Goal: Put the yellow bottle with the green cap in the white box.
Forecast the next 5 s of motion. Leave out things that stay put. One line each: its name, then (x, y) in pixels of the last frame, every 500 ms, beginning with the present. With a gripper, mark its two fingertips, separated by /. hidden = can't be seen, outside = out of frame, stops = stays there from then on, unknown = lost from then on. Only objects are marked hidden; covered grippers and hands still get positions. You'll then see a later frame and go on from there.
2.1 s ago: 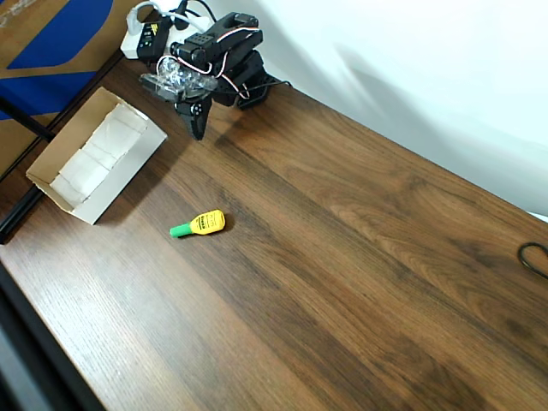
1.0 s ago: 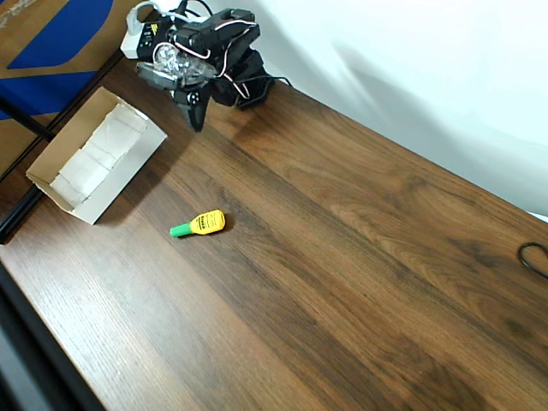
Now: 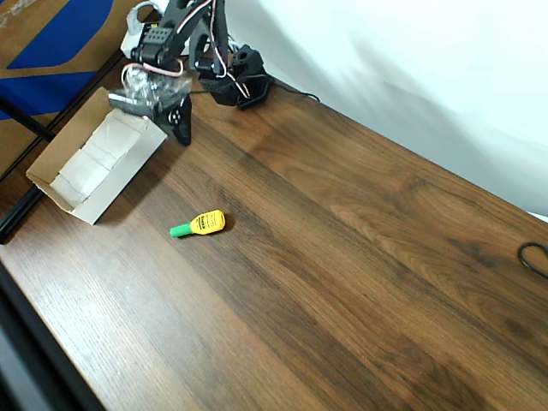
yellow bottle with green cap: (200, 224) (200, 224) (200, 224) (200, 224) (200, 224) (200, 224) (200, 224) (200, 224) (200, 220) (200, 221) (199, 212)
gripper: (156, 166)/(156, 166) (161, 204)/(160, 204) (162, 236)/(160, 237) (177, 258)/(170, 262) (186, 242)/(179, 247) (190, 237)/(181, 247) (193, 240)/(182, 256) (192, 243)/(184, 257) (173, 237)/(169, 241) (182, 240)/(174, 249) (188, 243)/(183, 250)

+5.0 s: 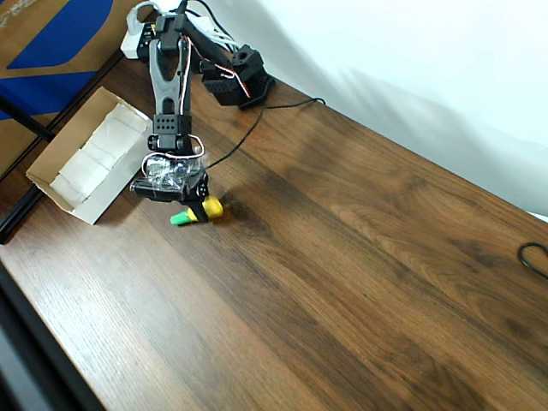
yellow bottle with green cap: (199, 212) (193, 205) (167, 191) (142, 172) (121, 154) (100, 133) (97, 133) (89, 146) (93, 167) (95, 171) (95, 171)
gripper: (188, 243)/(183, 250) (185, 242)/(182, 245) (148, 227)/(145, 228) (104, 199)/(99, 200) (74, 173)/(68, 172) (52, 145)/(46, 142) (47, 127)/(41, 125) (47, 159)/(40, 157) (43, 147)/(40, 146) (59, 141)/(59, 141) (100, 105)/(100, 105)

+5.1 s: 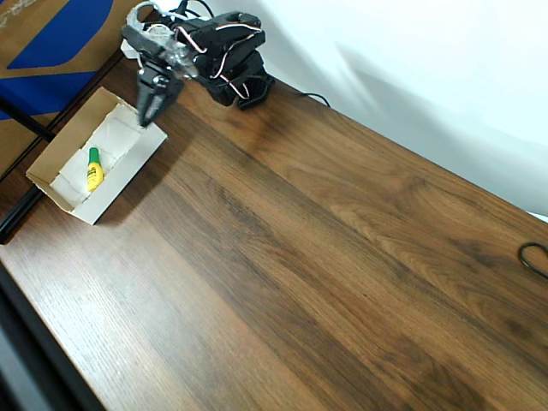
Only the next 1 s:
gripper: (109, 103)/(109, 103) (137, 140)/(137, 140) (173, 149)/(173, 149)

